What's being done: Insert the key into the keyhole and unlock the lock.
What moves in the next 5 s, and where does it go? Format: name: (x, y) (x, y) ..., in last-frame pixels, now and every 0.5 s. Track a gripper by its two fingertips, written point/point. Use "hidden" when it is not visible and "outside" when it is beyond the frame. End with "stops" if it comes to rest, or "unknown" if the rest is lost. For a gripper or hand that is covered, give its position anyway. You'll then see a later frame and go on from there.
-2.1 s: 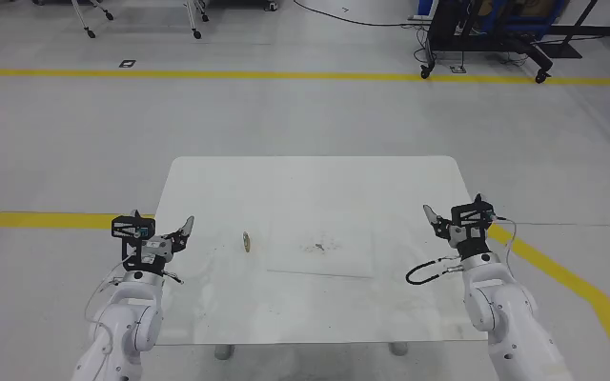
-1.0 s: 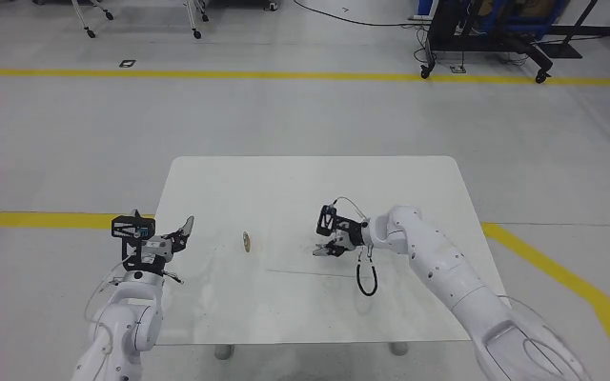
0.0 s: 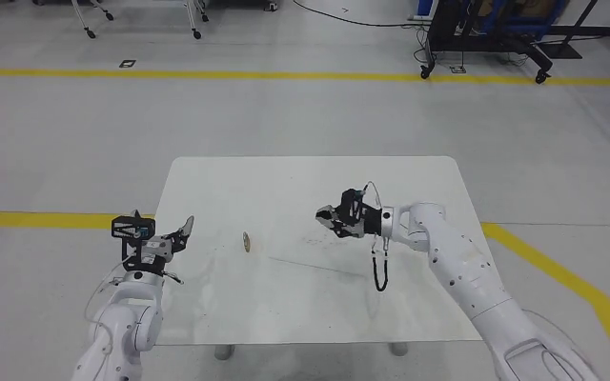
small silver key: (317, 218) (323, 215) (322, 206) (320, 201) (307, 202) (297, 207) (295, 209) (293, 206) (292, 207) (299, 221) (307, 238)
robot's left gripper: (137, 212)/(198, 219) (141, 210)/(202, 217) (265, 209)/(264, 195) (275, 216)/(269, 209) (290, 209)/(292, 207) (293, 210)/(296, 210) (293, 210)/(296, 210) (292, 208)/(292, 208) (287, 204)/(287, 204) (299, 227)/(299, 227) (304, 238)/(304, 238)
robot's right gripper: (315, 218)/(315, 218) (318, 214)/(319, 213) (327, 189)/(327, 189) (320, 192)/(320, 192) (310, 187)/(310, 187) (297, 193)/(297, 193) (295, 198)/(295, 198) (294, 198)/(294, 198) (301, 202)/(298, 199) (317, 217)/(315, 212) (312, 237)/(311, 237)

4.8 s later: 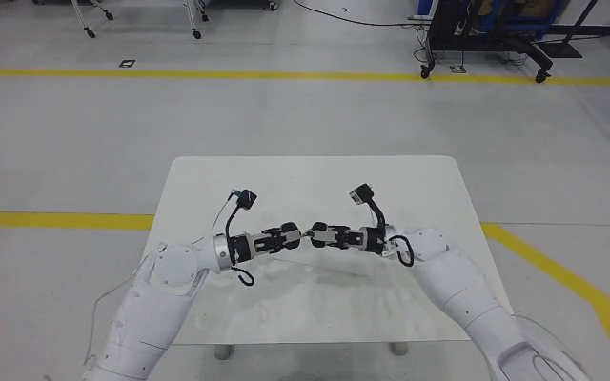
small silver key: (306, 234) (308, 242) (310, 243) (317, 235) (318, 233) (318, 233) (318, 233) (318, 233) (318, 233) (320, 232) (324, 229)
brass padlock: hidden hidden hidden hidden (247, 242) (247, 242) (247, 242) (247, 237) (246, 231) (250, 225) (261, 220)
robot's left gripper: (302, 233)/(302, 233) (305, 240)/(305, 241) (305, 241)/(305, 241) (284, 230)/(301, 232) (215, 228)/(260, 245) (231, 232)/(261, 244) (238, 235)/(256, 241) (249, 232)/(249, 232) (244, 221)/(244, 221) stops
robot's right gripper: (315, 235)/(311, 234) (309, 242)/(308, 242) (308, 246)/(308, 246) (320, 233)/(320, 233) stops

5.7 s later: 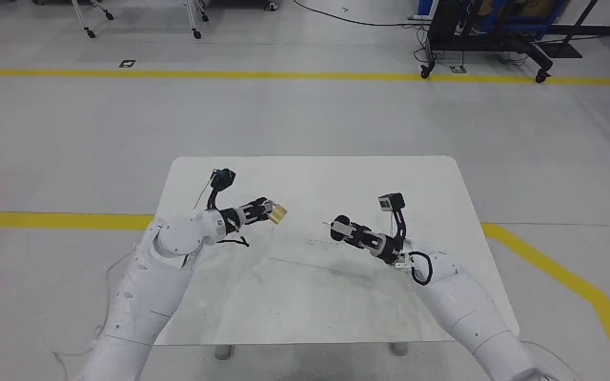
small silver key: (329, 224) (331, 220) (330, 221) (324, 217) (319, 216) (314, 215) (311, 217) (311, 214) (309, 214) (305, 213) (300, 210)
brass padlock: (275, 211) (289, 215) (289, 209) (296, 208) (297, 207) (298, 206) (297, 206) (296, 206) (292, 205) (285, 197) (283, 194)
robot's left gripper: (273, 205)/(274, 205) (292, 212)/(292, 212) (292, 205)/(292, 204) (298, 203)/(298, 202) (299, 202)/(299, 202) (299, 201)/(299, 201) (298, 201)/(298, 201) (297, 200)/(297, 199) (296, 198)/(296, 197) (293, 193)/(293, 193) (287, 184)/(287, 184)
robot's right gripper: (331, 224)/(331, 224) (331, 224)/(331, 224) (332, 222)/(332, 222) (326, 219)/(326, 219) (321, 217)/(321, 217) (319, 214)/(319, 214) (312, 217)/(312, 217) (314, 214)/(314, 214) (312, 215)/(312, 215) (304, 217)/(304, 218) (300, 209)/(300, 209)

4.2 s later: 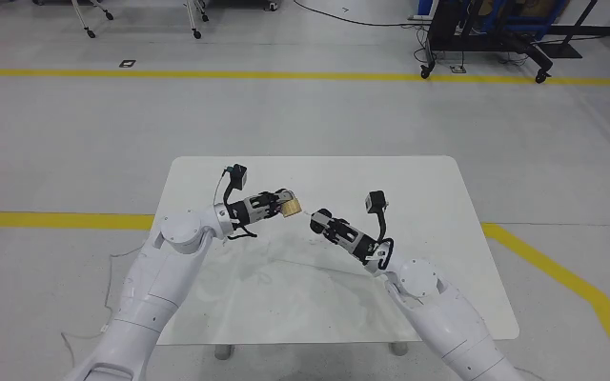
small silver key: (309, 214) (302, 212) (298, 209) (294, 207) stops
brass padlock: (290, 204) (282, 192) stops
robot's left gripper: (294, 195)/(294, 194) (285, 182)/(285, 182) (286, 185)/(286, 184) (283, 182)/(283, 182) (283, 184)/(283, 183) (284, 184)/(284, 184) (285, 184)/(285, 184) (285, 186)/(285, 185) (289, 188)/(289, 188) (286, 185)/(286, 185) (283, 181)/(283, 181)
robot's right gripper: (312, 214)/(312, 215) (304, 212)/(304, 212) (301, 209)/(301, 209) (295, 209)/(295, 209) (296, 207)/(296, 208) (296, 206)/(296, 206) (297, 205)/(297, 205) (294, 206)/(294, 206) (294, 204)/(295, 204) (289, 199)/(299, 208) (301, 201)/(294, 221)

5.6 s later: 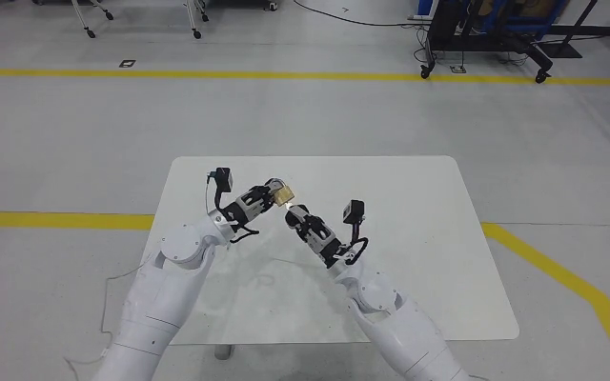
small silver key: (288, 204) (295, 205) (301, 205) (298, 207) (295, 208) (295, 208) (296, 208) (300, 208) (303, 208) (296, 238) (324, 243)
brass padlock: (282, 192) (289, 194) (294, 195) (291, 197) (289, 197) (289, 197) (291, 198) (292, 198) (293, 199) (296, 224) (315, 237)
robot's left gripper: (284, 182)/(284, 182) (292, 186)/(292, 186) (295, 186)/(295, 186) (292, 184)/(292, 184) (290, 183)/(290, 183) (292, 184)/(292, 184) (294, 186)/(294, 186) (294, 186)/(294, 186) (292, 186)/(292, 186) (303, 208)/(303, 207) (313, 233)/(317, 231)
robot's right gripper: (291, 207)/(291, 207) (295, 203)/(294, 203) (303, 203)/(302, 204) (306, 200)/(297, 210) (306, 207)/(302, 214) (299, 208)/(299, 212) (299, 206)/(299, 206) (302, 206)/(302, 207) (306, 206)/(305, 207) (399, 192)/(372, 207) (412, 193)/(380, 209)

